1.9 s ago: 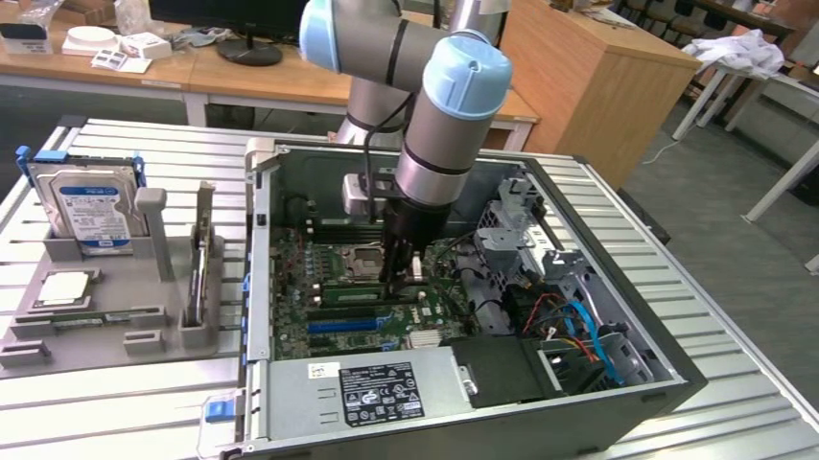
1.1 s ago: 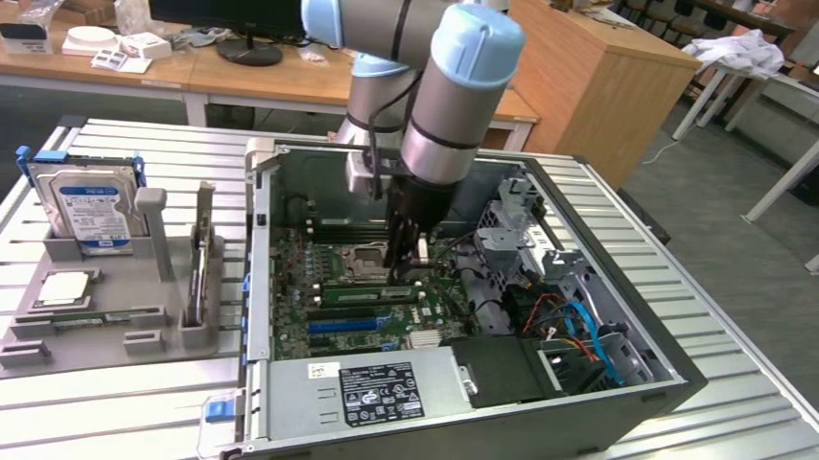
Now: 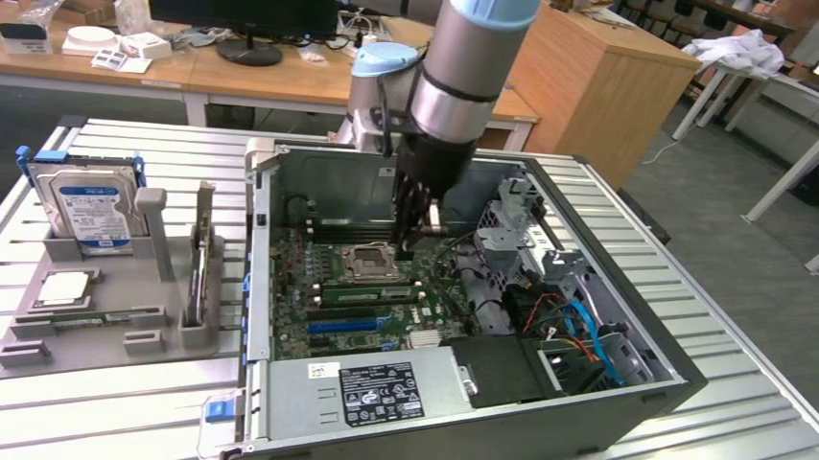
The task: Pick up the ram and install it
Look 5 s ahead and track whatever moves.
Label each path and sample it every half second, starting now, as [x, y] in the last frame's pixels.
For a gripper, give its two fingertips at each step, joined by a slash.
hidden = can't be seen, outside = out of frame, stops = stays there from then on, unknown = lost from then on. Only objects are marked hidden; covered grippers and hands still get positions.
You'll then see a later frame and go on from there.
gripper: [397, 244]/[401, 260] [400, 233]/[405, 249] [404, 221]/[409, 237] [407, 212]/[412, 228] [407, 212]/[412, 228] [407, 212]/[412, 228] [407, 212]/[412, 227] [409, 218]/[410, 222] stops

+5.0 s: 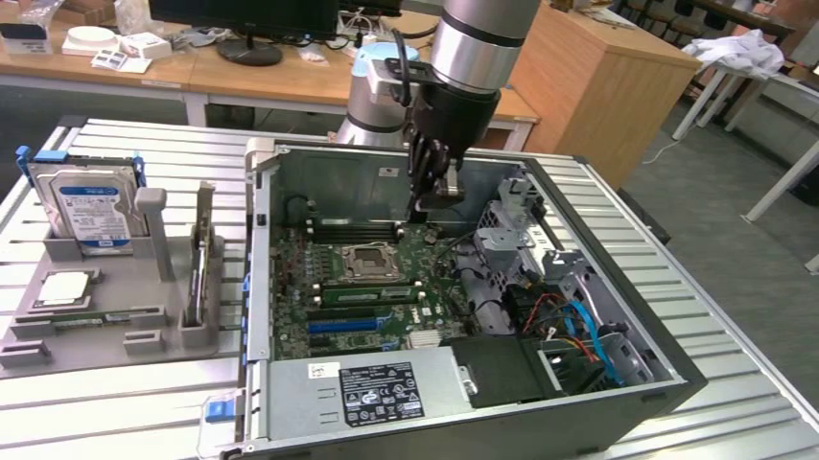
gripper: [414, 220]/[414, 220] [419, 220]/[419, 220] [424, 220]/[424, 221] [429, 221]/[430, 221] [435, 221]/[435, 221] [437, 221]/[438, 221] [437, 222]/[437, 223] [435, 228]/[435, 228] [433, 233]/[433, 233] [432, 237]/[432, 238] [430, 242]/[430, 242]

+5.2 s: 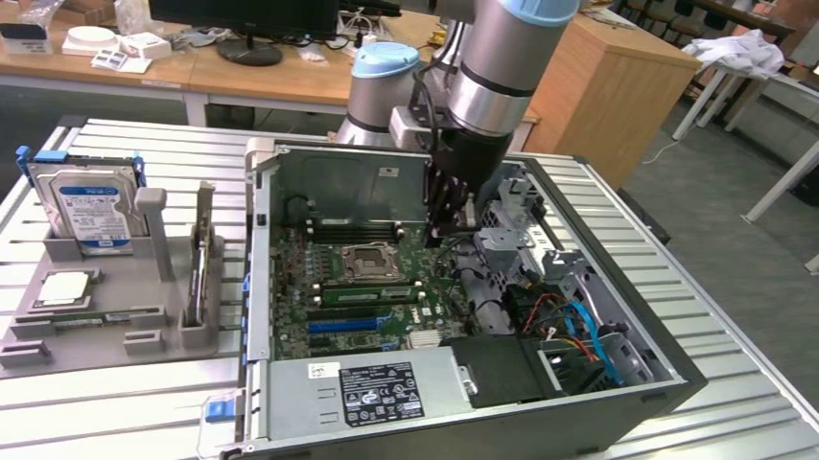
gripper: [430, 244]/[430, 244] [428, 248]/[428, 248] [427, 253]/[427, 253] [425, 257]/[425, 257] [424, 260]/[424, 261] [423, 263]/[423, 263] stops

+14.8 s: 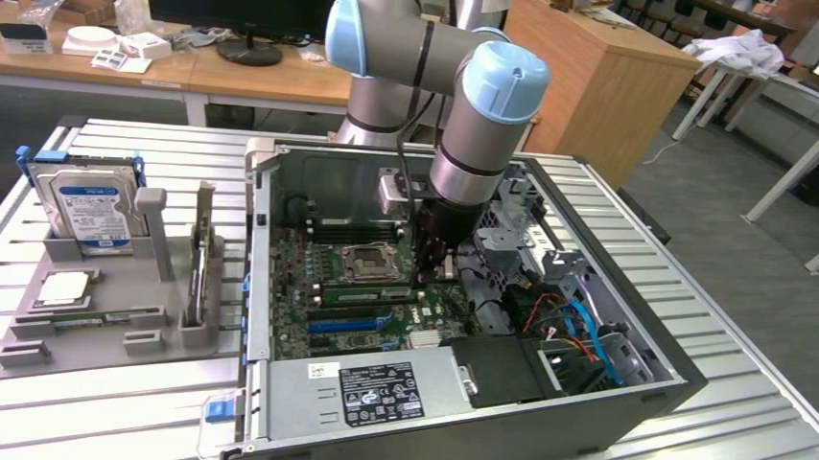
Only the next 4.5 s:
gripper: [416, 286]/[417, 286] [416, 286]/[416, 287] [416, 287]/[416, 287] [416, 287]/[416, 287] [417, 285]/[417, 285] [419, 279]/[419, 279] [421, 274]/[421, 274] [418, 274]/[418, 275] [404, 275]/[404, 275] [389, 275]/[389, 275]

